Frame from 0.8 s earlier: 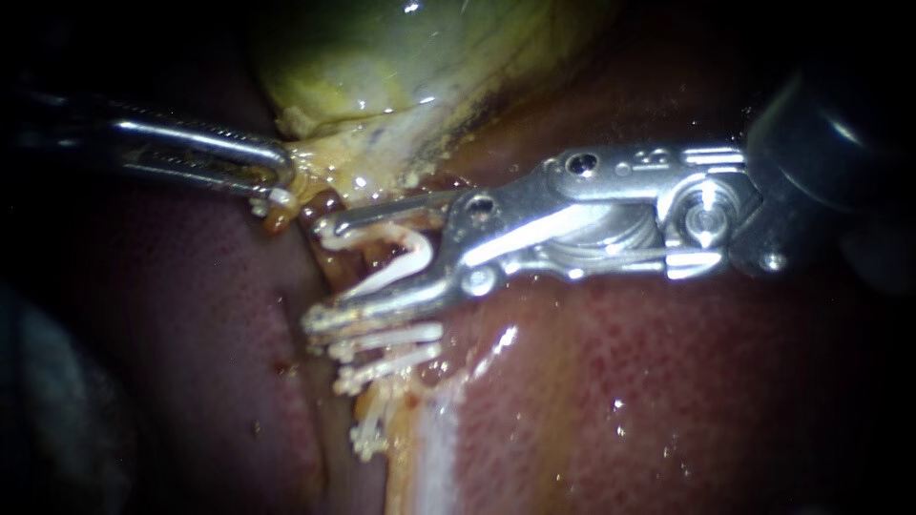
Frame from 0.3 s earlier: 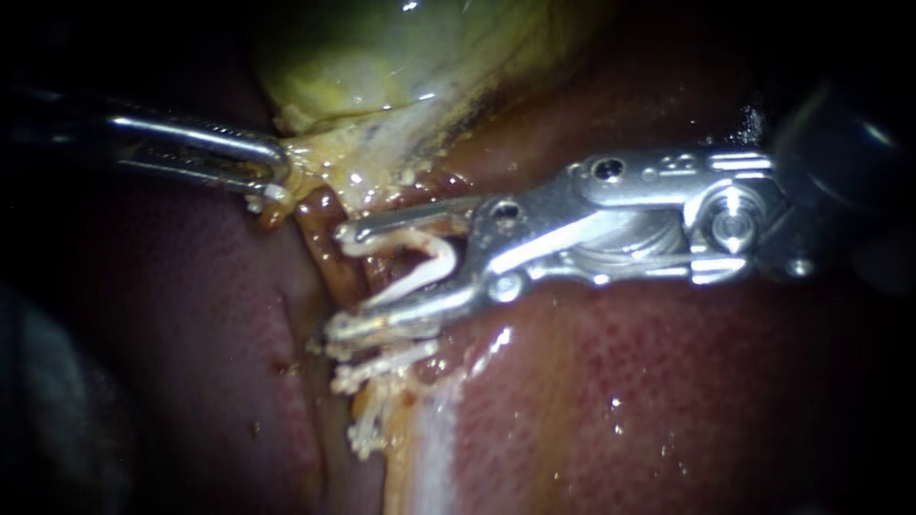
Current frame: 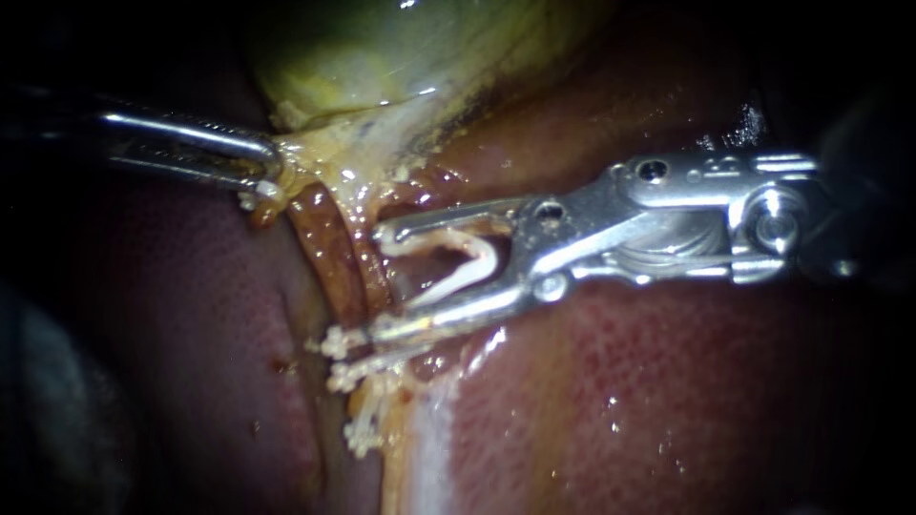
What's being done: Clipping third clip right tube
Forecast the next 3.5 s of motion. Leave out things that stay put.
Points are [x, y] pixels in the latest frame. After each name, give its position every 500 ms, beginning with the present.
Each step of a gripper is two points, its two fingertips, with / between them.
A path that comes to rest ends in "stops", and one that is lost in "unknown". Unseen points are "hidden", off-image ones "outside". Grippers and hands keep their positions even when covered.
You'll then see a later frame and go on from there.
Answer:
white surgical clip: [441, 269] [454, 267] [441, 264] [400, 263] [361, 254] [342, 245] [332, 240] [322, 235]
right gripper: [378, 235]/[371, 333] [396, 236]/[389, 327] [390, 233]/[379, 316] [354, 230]/[337, 312] [311, 219]/[296, 298] [286, 214]/[277, 277] [274, 219]/[268, 258] [262, 223]/[259, 240]

